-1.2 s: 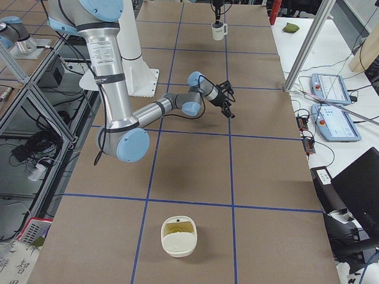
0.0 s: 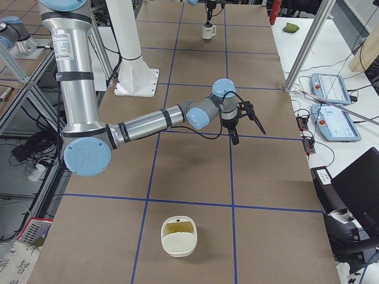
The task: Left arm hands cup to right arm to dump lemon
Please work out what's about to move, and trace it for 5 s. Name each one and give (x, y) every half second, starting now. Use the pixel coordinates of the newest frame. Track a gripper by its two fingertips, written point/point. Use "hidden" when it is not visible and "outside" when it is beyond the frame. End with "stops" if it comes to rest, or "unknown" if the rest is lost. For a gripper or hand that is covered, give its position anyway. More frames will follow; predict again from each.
robot's left gripper: (207, 26)/(207, 27) (207, 24)/(207, 27) (214, 13)/(213, 17) (216, 6)/(216, 11) (217, 5)/(216, 9) (217, 4)/(217, 9) (218, 3)/(216, 7) outside/(214, 5) stops
robot's right gripper: (230, 129)/(235, 144) (228, 131)/(233, 146) (225, 136)/(229, 152) (220, 151)/(226, 168) (210, 161)/(215, 179) (210, 162)/(214, 181) (206, 165)/(210, 184) (210, 159)/(214, 178) (214, 154)/(218, 172) (213, 156)/(217, 174) (205, 169)/(211, 187)

